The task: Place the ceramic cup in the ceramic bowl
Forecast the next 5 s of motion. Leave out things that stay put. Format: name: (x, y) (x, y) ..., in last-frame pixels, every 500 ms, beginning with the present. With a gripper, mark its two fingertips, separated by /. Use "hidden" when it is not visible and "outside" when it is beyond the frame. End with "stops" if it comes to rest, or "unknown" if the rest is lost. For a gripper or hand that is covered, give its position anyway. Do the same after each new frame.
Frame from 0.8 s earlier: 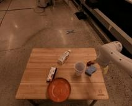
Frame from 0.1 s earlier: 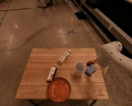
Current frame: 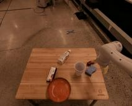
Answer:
translucent white cup: (80, 68) (80, 68) (80, 68) (80, 68) (80, 68) (80, 68) (80, 69) (80, 70) (79, 71) (78, 75) (74, 80)
robot's right gripper: (102, 72)/(91, 61) (102, 72)/(91, 61) (102, 72)/(91, 61) (99, 73)/(87, 62) (95, 74)/(82, 65) (91, 76)/(79, 67) (87, 75)/(79, 69) (83, 73)/(82, 72) (82, 72)/(82, 72) (84, 77)/(83, 76) (79, 84)/(78, 84)

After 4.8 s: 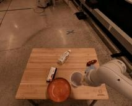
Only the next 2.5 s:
translucent white cup: (77, 79) (70, 82) (63, 85) (59, 85) (58, 86) (58, 87)
robot's right gripper: (82, 82)/(81, 82) (75, 85)/(74, 85) (68, 86)/(67, 86) (69, 86)/(57, 84) (69, 86)/(53, 85) (68, 83)/(53, 81)

